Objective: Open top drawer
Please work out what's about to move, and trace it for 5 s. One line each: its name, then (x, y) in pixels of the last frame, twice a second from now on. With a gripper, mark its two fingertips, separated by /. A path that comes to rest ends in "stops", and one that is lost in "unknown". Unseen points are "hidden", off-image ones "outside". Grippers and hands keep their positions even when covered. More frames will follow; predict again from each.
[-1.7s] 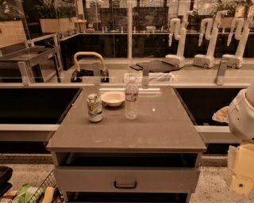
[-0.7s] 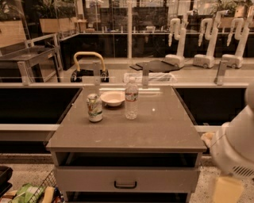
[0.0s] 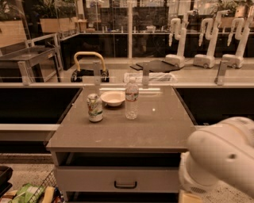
gray drawer with black handle: (126, 172) (126, 172) (126, 172) (126, 172) (127, 173) (126, 180) (125, 182) (125, 182) (125, 181) (125, 180) (125, 182)
robot gripper: (187, 201)/(182, 158) (177, 201)/(174, 161) (169, 201)/(169, 163) (166, 201)/(166, 165) (171, 200)/(170, 187) (175, 200)/(174, 193) (176, 200)/(176, 195) (176, 200)/(175, 195) (173, 201)/(174, 189) (175, 201)/(174, 183) outside

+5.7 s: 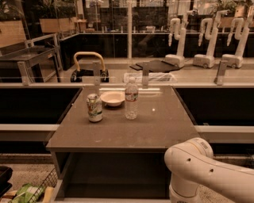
gray drawer with black handle: (125, 187) (125, 187) (125, 188) (125, 188) (125, 189) (125, 190) (125, 192) (125, 192) (125, 192) (125, 192) (125, 195)

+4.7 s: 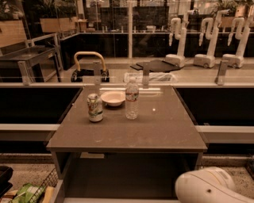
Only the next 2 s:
gray drawer with black handle: (125, 192) (125, 196) (125, 199) stops

